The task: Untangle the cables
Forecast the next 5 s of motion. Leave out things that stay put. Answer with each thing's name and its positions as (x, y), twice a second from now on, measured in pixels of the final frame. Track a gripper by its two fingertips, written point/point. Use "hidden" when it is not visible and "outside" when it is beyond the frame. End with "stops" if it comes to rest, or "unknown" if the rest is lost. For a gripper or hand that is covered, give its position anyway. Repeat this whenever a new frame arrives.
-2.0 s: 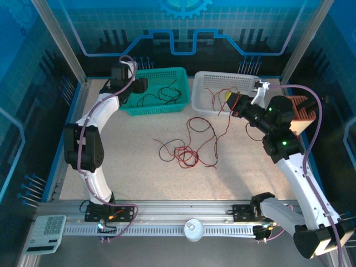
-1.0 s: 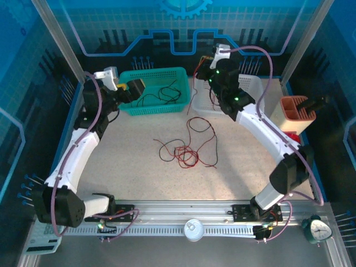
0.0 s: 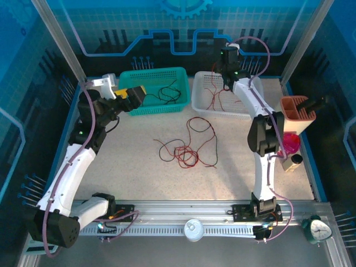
red cable: (221, 87) (225, 92) (225, 98) stops
robot's left gripper: (128, 90)/(143, 87) (131, 91)/(147, 89) (132, 90)/(147, 88) (130, 93)/(147, 91) (129, 106)/(145, 103) (130, 119)/(146, 114) (135, 131)/(148, 123) (149, 138)/(162, 132) (152, 145)/(163, 139) (154, 146)/(163, 141) (160, 140)/(162, 139)
robot's right gripper: (226, 63)/(226, 63) (228, 82)/(240, 85) (233, 82)/(247, 86) (217, 72)/(231, 76) (199, 81)/(213, 82) (184, 109)/(197, 107) (182, 125)/(193, 122) (200, 134)/(212, 134) (194, 132)/(204, 132) (192, 132)/(202, 132) (192, 129)/(203, 129)

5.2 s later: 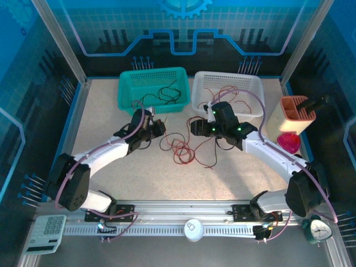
red cable: (179, 148) (173, 119) (180, 122) (182, 121) (183, 121) (183, 119) (183, 116) (183, 112) (184, 113) (186, 113) (188, 113)
black cable: (190, 142) (191, 134) (187, 141) (187, 141) (187, 141) (187, 140) (188, 139) (188, 138) (190, 138) (192, 138) (194, 138)
robot's left gripper: (164, 127)/(164, 127) (173, 95)/(173, 95) (174, 92)/(174, 92) (174, 84)/(174, 84) (174, 82)/(174, 82) (174, 81)/(174, 81) (175, 78)/(175, 78) (178, 77)/(178, 77) (179, 76)/(179, 76) (170, 78)/(179, 82) (160, 109)/(172, 113)
robot's right gripper: (192, 127)/(203, 127) (185, 120)/(195, 117) (182, 114)/(191, 110) (178, 107)/(187, 101) (178, 105)/(188, 99) (178, 104)/(187, 98) (175, 96)/(183, 89) (172, 94)/(178, 89) (174, 91)/(175, 91) (183, 88)/(183, 88) (185, 89)/(186, 89)

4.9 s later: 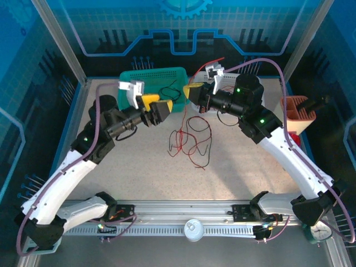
red cable: (188, 114) (189, 112) (189, 113) (189, 111) (189, 111) (189, 111) (192, 110) (200, 109) (214, 99) (224, 94) (227, 94)
robot's left gripper: (159, 97)/(171, 102) (159, 121)/(171, 125) (169, 126)/(177, 129) (173, 131)/(178, 133) (175, 130)/(181, 132) (178, 133)/(179, 133) (175, 135)/(176, 135) (171, 139)/(171, 139) (166, 143)/(166, 143) (162, 144)/(162, 144) (158, 146)/(158, 146)
robot's right gripper: (185, 88)/(185, 88) (186, 88)/(186, 88) (187, 85)/(188, 85) (187, 84)/(187, 84) (187, 84)/(187, 84) (187, 84)/(188, 83) (194, 79)/(195, 79) (215, 68)/(215, 68) (243, 51)/(243, 51) (269, 38)/(269, 38) (284, 37)/(285, 37)

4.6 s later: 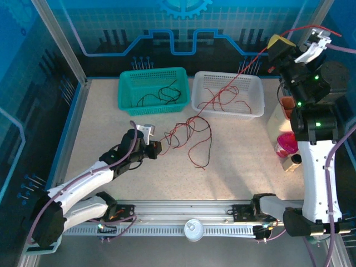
red cable: (225, 93) (227, 94) (224, 94) (217, 94) (210, 94) (212, 90) (209, 97) (195, 106) (185, 98) (182, 86) (179, 80)
black cable: (190, 136) (188, 137) (187, 139) (188, 142) (189, 145) (190, 145) (189, 144) (188, 143) stops
robot's left gripper: (161, 144)/(161, 144) (157, 146)/(157, 146) (151, 146)/(159, 145) (152, 126)/(165, 128) (189, 108)/(199, 118) (203, 123)/(206, 126) (205, 116)/(206, 116) (191, 81)/(192, 81) (183, 50)/(183, 50) (184, 33)/(184, 33) (185, 27)/(185, 28)
robot's right gripper: (275, 37)/(275, 37) (288, 38)/(288, 38) (287, 35)/(288, 35) (239, 46)/(240, 46) (219, 44)/(220, 44) (222, 36)/(223, 36) (229, 58)/(229, 58) (209, 106)/(209, 106) (204, 112)/(210, 112) (200, 122)/(212, 120) (196, 133)/(207, 131)

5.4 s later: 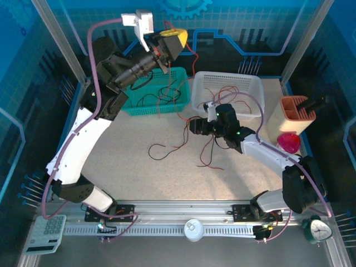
red cable: (180, 80) (179, 97) (180, 98) (180, 99) (174, 123) (164, 101) (152, 65) (164, 53) (194, 56) (211, 68) (217, 84)
robot's left gripper: (185, 32)/(185, 32) (188, 56)/(188, 56) (187, 57)/(187, 57) (186, 58)/(187, 58) (181, 94)/(181, 94) (172, 70)/(172, 70) (153, 8)/(154, 8) outside (201, 1)/(202, 1) (216, 17)/(216, 17) (228, 51)/(228, 51)
robot's right gripper: (190, 124)/(199, 122) (195, 118)/(195, 117) (188, 117)/(199, 113) (186, 102)/(188, 102) (195, 98)/(196, 98) (195, 107)/(200, 104) (200, 112)/(210, 108) (212, 109)/(224, 108) (227, 114)/(240, 115) (231, 118)/(244, 119) (227, 122)/(239, 124)

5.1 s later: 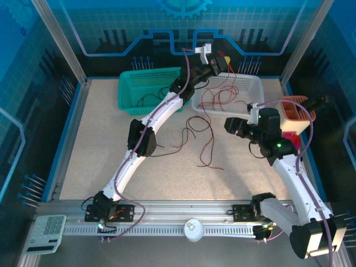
red cable: (218, 88) (222, 93) (225, 98) (228, 100) (228, 97) (228, 94) (229, 86) (230, 94) stops
robot's left gripper: (228, 59)/(228, 59) (222, 76)/(230, 72) (212, 78)/(224, 73) (189, 82)/(203, 82) (169, 98)/(183, 100) (167, 99)/(181, 100) (166, 98)/(179, 100) (164, 103)/(179, 104) (157, 124)/(172, 123) (144, 155)/(155, 143) (143, 158)/(151, 146)
robot's right gripper: (227, 121)/(239, 124) (225, 117)/(238, 119) (219, 115)/(231, 118) (212, 115)/(224, 117) (213, 115)/(216, 115) (214, 93)/(214, 93) (227, 74)/(227, 74) (227, 81)/(238, 84) (200, 109)/(212, 109) (186, 130)/(197, 129) (183, 135)/(194, 134)

